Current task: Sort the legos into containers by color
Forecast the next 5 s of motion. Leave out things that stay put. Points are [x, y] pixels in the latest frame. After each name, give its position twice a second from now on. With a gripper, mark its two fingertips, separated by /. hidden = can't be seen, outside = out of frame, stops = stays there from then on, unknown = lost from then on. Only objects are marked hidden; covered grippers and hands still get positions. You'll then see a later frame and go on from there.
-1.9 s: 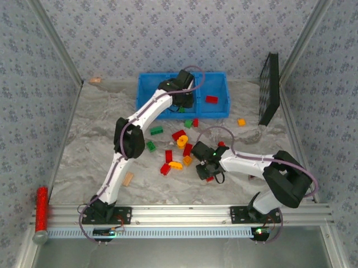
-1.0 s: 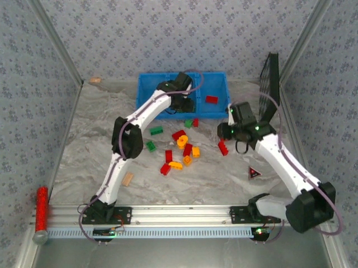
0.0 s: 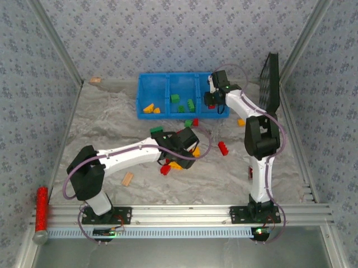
red narrow brick: [223, 148] [223, 148] [223, 148] [223, 148] [223, 148] [223, 148] [223, 148] [223, 149] [221, 140] [215, 115] [210, 101]
robot's left gripper: [180, 153]/[190, 161] [181, 155]/[191, 164] [182, 156]/[191, 165] [186, 157]/[192, 162] [182, 145]/[187, 148] [160, 102]/[166, 103] [151, 97]/[157, 97] [151, 101]/[157, 100] [150, 102]/[159, 101] [137, 110]/[149, 110] [142, 149]/[154, 149]
robot's right gripper: [208, 101]/[213, 100] [206, 105]/[213, 104] [205, 104]/[216, 103] [213, 116]/[226, 115] [218, 142]/[232, 142] [218, 143]/[232, 144] [218, 148]/[230, 148] [218, 151]/[227, 152] [219, 148]/[223, 148] [215, 109]/[219, 109] [207, 102]/[211, 101]

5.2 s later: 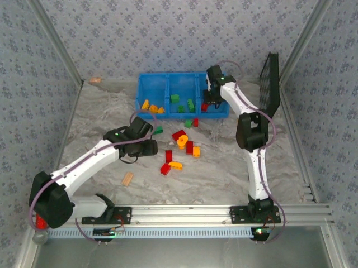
red rectangular brick: [190, 147] [190, 147] [190, 147] [190, 147] [190, 147] [190, 147] [190, 147] [190, 147] [193, 144] [200, 126] [209, 106]
robot's left gripper: [141, 151]/[153, 149] [143, 148]/[155, 146] [146, 150]/[157, 148] [150, 146]/[155, 145] [167, 105]/[173, 104] [179, 101]/[184, 101] [177, 103]/[186, 102] [176, 94]/[187, 93] [160, 90]/[172, 90] [141, 116]/[155, 116] [157, 138]/[169, 141]
robot's right gripper: [208, 102]/[212, 101] [210, 109]/[218, 108] [206, 113]/[216, 112] [216, 146]/[229, 146] [202, 154]/[216, 152] [189, 146]/[202, 141] [184, 148]/[196, 143] [185, 151]/[194, 146] [189, 148]/[194, 145] [193, 123]/[198, 122] [209, 103]/[214, 102]

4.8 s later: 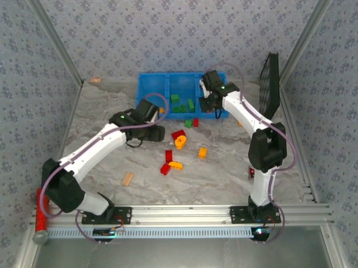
red rectangular brick: [208, 107] [211, 105] [214, 105] [215, 106] hidden hidden hidden [215, 106] stops
yellow round brick: [180, 142] hidden hidden hidden hidden hidden hidden hidden hidden [154, 98] [154, 98]
robot's left gripper: [147, 133]/[160, 134] [165, 140]/[177, 144] [173, 143]/[184, 147] [176, 142]/[187, 146] [179, 142]/[185, 144] [176, 134]/[183, 137] [154, 99]/[161, 100] [152, 103]/[158, 103] [148, 107]/[157, 106] [147, 99]/[159, 98] [138, 93]/[153, 92]
robot's right gripper: [205, 107]/[210, 106] [212, 104]/[217, 103] [213, 103]/[221, 102] [213, 105]/[223, 104] [215, 111]/[225, 110] [210, 114]/[223, 113] [190, 140]/[203, 142] [169, 157]/[183, 162] [158, 162]/[173, 168] [157, 166]/[171, 172] [160, 170]/[171, 174]

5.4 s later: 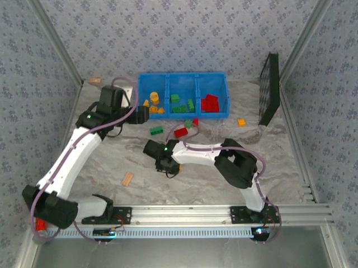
yellow curved brick: [177, 164] [176, 163] [176, 163] [176, 163] [176, 163] [176, 163] [176, 163] [173, 164] [163, 145] [157, 119] hidden
robot's left gripper: [128, 111]/[146, 111] [116, 131]/[135, 132] [122, 149]/[138, 146] [134, 156]/[151, 151] [154, 158]/[170, 153] [169, 160]/[185, 156] [172, 166]/[183, 164] [173, 166]/[177, 165] [162, 148]/[167, 147] [156, 98]/[161, 97] [176, 86]/[180, 86]
robot's right gripper: [164, 169]/[170, 170] [167, 165]/[173, 165] [187, 124]/[193, 122] [212, 98]/[218, 97] [215, 97]/[220, 97] [213, 99]/[221, 99] [214, 97]/[223, 96] [211, 94]/[223, 93] [194, 110]/[205, 108] [172, 137]/[183, 131] [164, 152]/[175, 143]

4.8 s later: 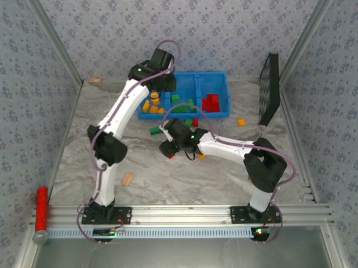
red rectangular brick: [168, 152] [168, 152] [168, 152] [168, 152] [168, 152] [172, 149] [191, 128] [209, 106] [214, 100] stops
yellow curved brick: hidden hidden hidden [153, 96] [155, 100] [156, 104] [156, 105] [157, 106] [157, 106] hidden hidden
robot's left gripper: [167, 86]/[172, 86] [176, 93]/[180, 93] [147, 86]/[151, 86] [150, 94]/[154, 94] [153, 99]/[157, 98] [154, 103]/[160, 102] [148, 99]/[162, 97] [138, 83]/[154, 83] [152, 112]/[167, 115] [164, 123]/[178, 128] [175, 131]/[186, 139]
robot's right gripper: [164, 147]/[175, 139] [162, 153]/[173, 143] [161, 153]/[172, 143] [161, 154]/[172, 144] [164, 154]/[173, 145] [164, 154]/[169, 150] [182, 145]/[187, 143] [209, 100]/[214, 99] [211, 92]/[216, 92] [208, 94]/[217, 95] [210, 92]/[222, 92]

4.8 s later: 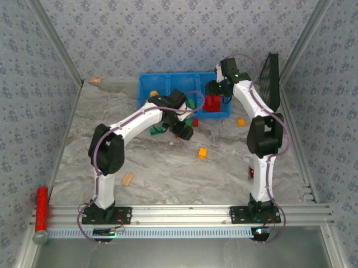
red rectangular brick: [181, 132] hidden hidden [182, 132] [182, 132] [182, 132] [182, 132] [179, 134] [175, 135] stops
robot's left gripper: [174, 129]/[187, 136] [175, 130]/[186, 139] [179, 126]/[190, 136] [182, 123]/[193, 133] [184, 123]/[196, 129] [183, 125]/[192, 130] [186, 126]/[192, 128] [185, 126]/[190, 128] [177, 126]/[182, 128] [166, 111]/[171, 112] [172, 96]/[177, 97]
robot's right gripper: [208, 92]/[219, 92] [216, 107]/[229, 108] [217, 129]/[230, 131] [211, 136]/[223, 139] [209, 137]/[222, 140] [211, 138]/[223, 141] [211, 139]/[223, 142] [209, 140]/[222, 143] [203, 129]/[215, 130] [193, 124]/[205, 124] [194, 124]/[206, 123]

